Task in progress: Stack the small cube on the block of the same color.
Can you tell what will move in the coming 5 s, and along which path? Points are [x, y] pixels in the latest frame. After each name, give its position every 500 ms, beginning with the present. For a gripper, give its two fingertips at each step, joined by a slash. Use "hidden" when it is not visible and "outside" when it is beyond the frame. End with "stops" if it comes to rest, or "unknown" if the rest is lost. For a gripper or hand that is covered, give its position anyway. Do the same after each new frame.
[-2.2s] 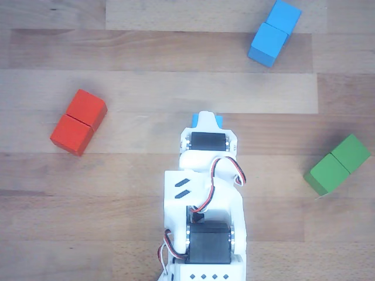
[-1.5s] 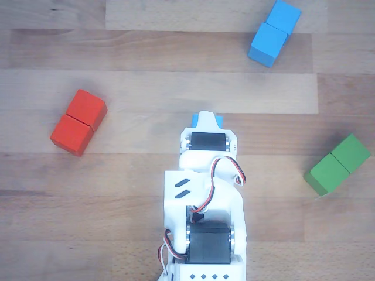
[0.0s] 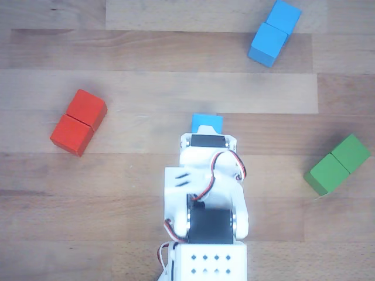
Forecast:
white robot gripper: [206, 126]/[206, 133] [223, 94]/[222, 101] [199, 117]/[199, 124] [191, 116]/[193, 134] [196, 108]/[199, 143] [201, 98]/[205, 146] [202, 104]/[206, 149] [202, 99]/[206, 146] [203, 109]/[207, 152] [203, 109]/[207, 151] [208, 106]/[211, 149]

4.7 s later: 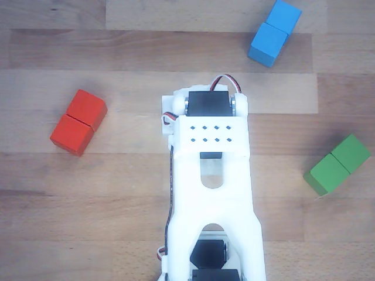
white robot gripper: [203, 107]/[207, 149] [212, 105]/[214, 149] [207, 104]/[211, 148] [203, 112]/[207, 147] [203, 114]/[207, 144] [204, 100]/[208, 130] [236, 44]/[237, 74] [260, 19]/[258, 48] [268, 14]/[265, 43] [274, 13]/[270, 42] [281, 12]/[276, 42]

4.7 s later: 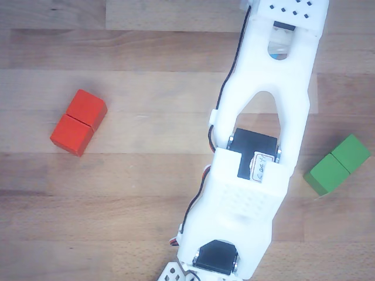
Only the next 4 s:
white robot gripper: [277, 13]/[272, 41] [284, 11]/[279, 42] [292, 9]/[285, 43] [297, 14]/[289, 48] [300, 24]/[292, 56] [304, 34]/[295, 64] [249, 58]/[247, 73] [204, 104]/[205, 112] [203, 113]/[203, 119]

